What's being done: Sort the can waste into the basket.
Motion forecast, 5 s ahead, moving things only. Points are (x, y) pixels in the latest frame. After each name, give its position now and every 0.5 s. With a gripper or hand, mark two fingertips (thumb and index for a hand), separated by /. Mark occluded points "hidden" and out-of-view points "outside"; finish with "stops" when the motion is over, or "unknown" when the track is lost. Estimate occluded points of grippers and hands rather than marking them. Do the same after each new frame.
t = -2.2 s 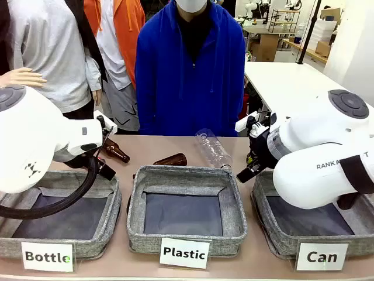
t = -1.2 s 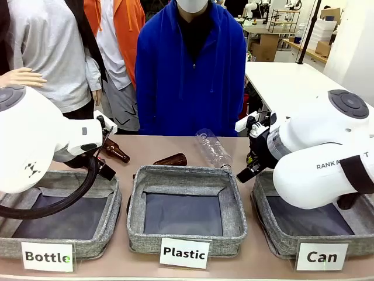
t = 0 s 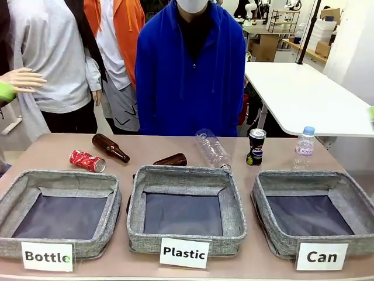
brown glass bottle: (110, 148) (110, 148) (110, 148) (110, 148) (112, 143) (117, 131) (89, 169) (83, 204) (75, 209) (69, 214) (69, 213)
hand on the left: outside outside outside (138, 125)/(132, 130) (118, 135)/(109, 141) (117, 125)/(110, 134) (92, 158)/(74, 174) (87, 191)/(69, 209) (109, 134)/(101, 141) (137, 131)/(134, 135) outside
robot's right gripper: outside outside outside outside (306, 137)/(290, 142) (295, 147)/(276, 155) (291, 153)/(270, 160) (281, 146)/(260, 152) (270, 144)/(248, 146) (266, 146)/(245, 147) (266, 143)/(245, 143)

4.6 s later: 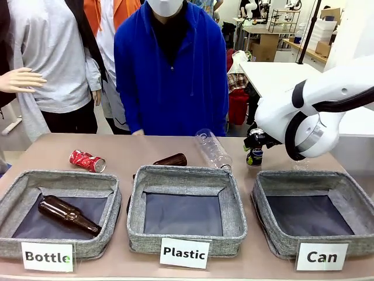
brown glass bottle: (68, 215) (70, 213) (74, 208) (77, 204) (77, 204) (76, 206) stops
black Pepsi can: (256, 147) (256, 147) (256, 147) (255, 147) (254, 147) (257, 135) (310, 158) (343, 172) (344, 168) (336, 179) (320, 194)
small water bottle with blue cap: (304, 149) (304, 149) (304, 149) (304, 149) (304, 149) (304, 149) (304, 149) (304, 149) (304, 149) (283, 160) (248, 179)
hand on the right: outside outside outside outside outside outside (227, 126)/(227, 134) (262, 133)/(273, 131) (290, 150)/(309, 145) (273, 164)/(292, 166) (241, 175)/(258, 185)
robot's right gripper: (266, 147)/(245, 148) (265, 142)/(244, 142) (265, 147)/(244, 147) (256, 147)/(247, 147) (256, 146)/(248, 146) (258, 137)/(249, 136) (301, 156)/(296, 159) (346, 169)/(349, 180) (342, 163)/(345, 174) (340, 162)/(346, 181) (340, 158)/(346, 183)

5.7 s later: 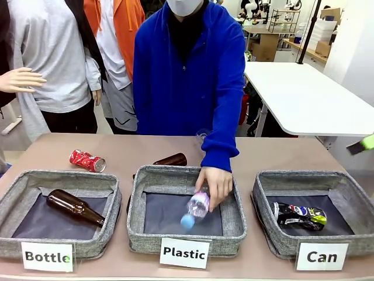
brown glass bottle: (163, 165) (163, 165) (163, 165) (163, 165) (163, 165) (163, 165) (160, 159) (152, 145) (112, 155) (60, 192) (50, 211)
hand on the left: outside outside outside outside outside (152, 139)/(152, 144) (159, 145)/(164, 150) (158, 139)/(162, 148) (123, 151)/(119, 165) (74, 184)/(56, 205) (67, 190)/(48, 209)
hand on the right: (196, 191)/(211, 211) (210, 145)/(219, 155) (218, 118)/(223, 121) outside outside outside outside outside outside outside outside
robot's left gripper: outside outside outside outside outside (50, 137)/(19, 135) (65, 133)/(36, 130) (57, 142)/(44, 136) outside outside outside
robot's right gripper: (352, 152)/(367, 142) (363, 149)/outside stops

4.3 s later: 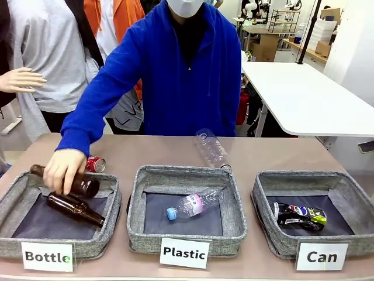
brown glass bottle: (67, 181) (50, 208) (51, 214) (49, 218) (46, 219) stops
hand on the left: (81, 173)/(66, 194) (63, 202)/(41, 223) (74, 173)/(58, 189) (124, 111)/(121, 118) outside outside outside outside outside outside outside
hand on the right: outside outside outside outside outside outside outside outside (222, 131)/(227, 136) (210, 132)/(220, 139) (203, 134)/(217, 142)
robot's left gripper: outside outside outside outside outside (54, 126)/(33, 123) (88, 143)/(71, 134) (76, 152)/(71, 140) (63, 144)/(81, 128) (64, 144)/(83, 128) (70, 144)/(90, 128)

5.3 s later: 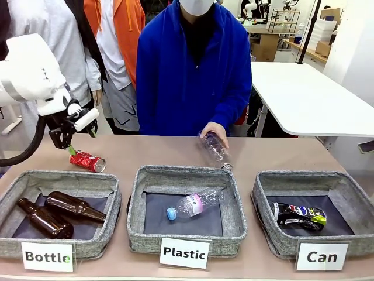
crushed red can: (88, 161) (88, 161) (88, 161) (92, 159) (88, 152) (59, 135) (20, 137) (11, 156) (83, 156) (173, 155) (238, 162)
small water bottle with blue cap: (195, 204) (195, 204) (195, 204) (195, 204) (194, 201) (192, 197) stops
large clear plastic bottle: (215, 150) (225, 122) (226, 112) (189, 152) (184, 205) (179, 219) stops
hand on the right: (201, 136)/(219, 145) (224, 107)/(210, 126) (223, 102)/(219, 128) (192, 136)/(200, 149) (180, 187)/(184, 199) (189, 166)/(187, 180) (209, 126)/(211, 133) outside outside outside outside
robot's left gripper: (74, 154)/(95, 139) (80, 168)/(100, 155) (83, 168)/(98, 159) (86, 166)/(96, 160) (85, 163)/(92, 158) (65, 135)/(68, 132) (25, 172)/(25, 172) (20, 181)/(20, 181) (34, 181)/(34, 181) (174, 181)/(174, 181) (284, 178)/(284, 178)
robot's right gripper: (361, 149)/outside (362, 149)/outside (362, 149)/outside (362, 149)/outside (362, 149)/outside (362, 149)/outside (362, 149)/outside (362, 149)/outside (362, 149)/outside outside outside

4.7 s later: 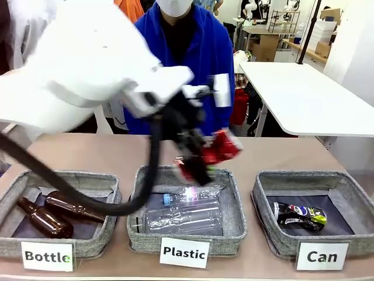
crushed red can: (209, 155) (258, 167) (307, 179) (314, 196) (309, 216) (308, 226) stops
robot's left gripper: (227, 179)/(227, 179) (304, 183)/(304, 183) (321, 200)/(321, 200) (321, 205)/(314, 187) (321, 200)/(314, 183) (316, 182)/(304, 155) (244, 149)/(231, 129) (132, 133)/(120, 127) (56, 137)/(57, 146) (43, 126)/(53, 143) (45, 127)/(53, 142)
robot's right gripper: outside outside outside outside outside outside outside (361, 147)/outside (298, 154)/(310, 126) (296, 152)/(306, 124) (295, 152)/(305, 124)

